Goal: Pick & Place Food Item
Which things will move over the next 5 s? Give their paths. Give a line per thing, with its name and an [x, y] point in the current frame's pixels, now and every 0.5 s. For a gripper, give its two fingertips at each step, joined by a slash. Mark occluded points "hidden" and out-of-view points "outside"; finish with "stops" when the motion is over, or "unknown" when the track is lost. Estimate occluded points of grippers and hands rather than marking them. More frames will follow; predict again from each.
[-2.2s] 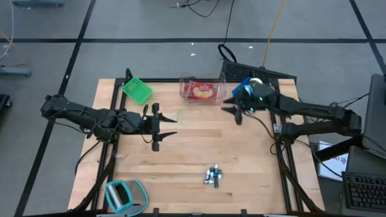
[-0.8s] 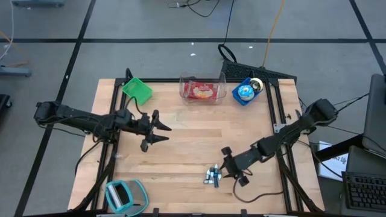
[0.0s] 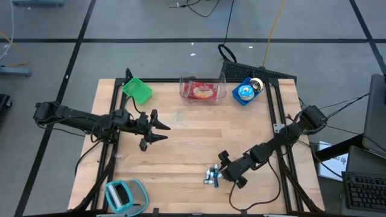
small tube with white cap: [221, 174] [222, 175] [224, 175] [221, 163] [212, 133] [206, 117] [206, 117] [204, 115] [203, 112] [200, 112] [198, 109]
robot's left gripper: [171, 129]/[168, 137] [171, 130]/[168, 137] [171, 130]/[168, 137] [171, 126]/[169, 134] [175, 113]/[176, 121] [192, 113]/[194, 121] [201, 114]/[202, 123] [201, 113]/[203, 121] [201, 107]/[203, 113] [201, 107]/[203, 112] [201, 106]/[202, 107]
robot's right gripper: [223, 178]/[219, 172] [223, 177]/[220, 171] [225, 177]/[223, 173] [222, 165]/[221, 162] [211, 125]/[212, 122] [203, 117]/[204, 114] [202, 117]/[203, 115] [202, 117]/[203, 114] [201, 113]/[202, 111] stops

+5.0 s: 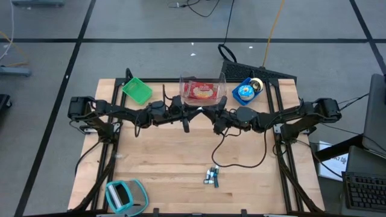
small tube with white cap: [198, 109] [177, 97] [160, 87] hidden hidden hidden hidden hidden [143, 93] stops
robot's left gripper: [201, 106]/[202, 107] [193, 98]/[194, 99] [157, 86]/[158, 87] [145, 90]/[147, 90] [136, 96]/[138, 96] [136, 98]/[140, 99] [143, 96]/[147, 97] [161, 97]/[163, 101] [178, 119]/[179, 124] [184, 120]/[185, 125] [184, 118]/[186, 123]
robot's right gripper: [201, 113]/[201, 110] [208, 106]/[211, 101] [208, 106]/[211, 100] [207, 107]/[210, 101] [208, 108]/[210, 102] [208, 107]/[210, 102] [208, 109]/[210, 103] [213, 121]/[216, 115] [215, 154]/[214, 147] [221, 186]/[219, 177] [218, 199]/[215, 190]

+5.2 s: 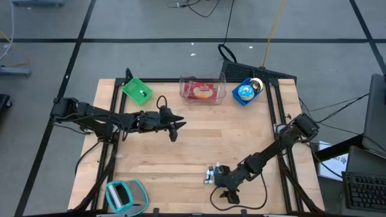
small tube with white cap: [217, 168] hidden hidden [217, 164] [217, 164] [217, 163] [218, 162] [213, 150] [205, 131] [197, 112] [193, 112]
dark tube with blue cap: [216, 179] [214, 171] [212, 162] [211, 163] [211, 163] [211, 164] [211, 164] [211, 163] [212, 161] [213, 160] [215, 158]
robot's left gripper: [184, 118]/[186, 122] [184, 118]/[186, 122] [184, 118]/[187, 122] [184, 118]/[187, 122] [184, 118]/[187, 122] [184, 118]/[187, 122] [184, 118]/[187, 122] [184, 117]/[186, 121] [183, 110]/[185, 114] [184, 109]/[186, 116] [185, 104]/[188, 114]
robot's right gripper: [219, 197]/[218, 189] [216, 180]/[216, 172] [212, 166]/[214, 159] [217, 163]/[218, 156] [219, 166]/[220, 159] [219, 166]/[220, 160] [220, 165]/[221, 160] [216, 155]/[217, 153] [205, 132]/[205, 130] [197, 113]/[198, 112] [194, 112]/[194, 111]

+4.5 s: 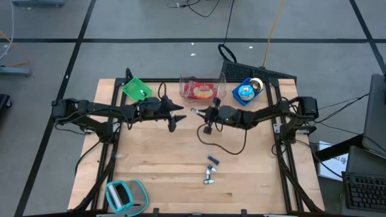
small tube with white cap: [197, 112] [193, 112] [192, 114] [192, 115] [190, 113] [180, 104] [163, 92] hidden [140, 92] stops
dark tube with blue cap: [213, 160] [215, 158] [216, 156] [217, 155] [218, 153] stops
robot's left gripper: [184, 109]/[186, 116] [185, 104]/[188, 114] [189, 107]/[191, 117] [191, 108]/[193, 117] [192, 112]/[193, 116] [185, 102]/[186, 105] [157, 89]/[159, 90] [141, 93]/[144, 93] [136, 95]/[138, 96] stops

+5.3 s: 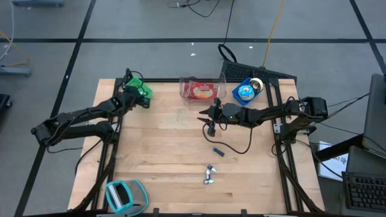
dark tube with blue cap: [218, 151] [218, 151] [218, 151] [219, 151] [219, 150] [219, 149] [216, 145] [211, 135] [207, 126] [206, 126] [204, 126]
robot's left gripper: [137, 94]/[144, 96] [155, 95]/[159, 99] [167, 103]/[170, 108] [174, 106]/[177, 111] [180, 117]/[180, 124] [180, 118]/[181, 125] [180, 118]/[181, 125] [180, 118]/[181, 124] [182, 116]/[183, 123] [192, 120]/[192, 127] [199, 119]/[200, 126]
robot's right gripper: [198, 117]/[199, 113] [208, 139]/[208, 133] [221, 157]/[221, 147] [220, 158]/[221, 148] [222, 156]/[222, 148] [221, 153]/[222, 149] [218, 148]/[219, 145] [214, 137]/[214, 134] [206, 128]/[206, 125] [202, 128]/[202, 125] [202, 128]/[202, 125]

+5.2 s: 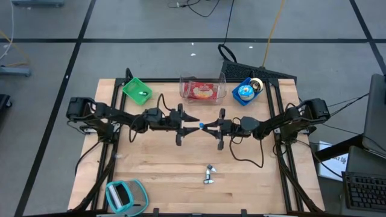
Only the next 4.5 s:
robot's left gripper: [200, 121]/[200, 129] [199, 120]/[200, 128] [200, 120]/[201, 127] [206, 120]/[207, 128] [205, 124]/[206, 131] [204, 121]/[204, 129] [204, 120]/[204, 128] [204, 123]/[204, 127] [201, 117]/[201, 121] [196, 115]/[196, 119]

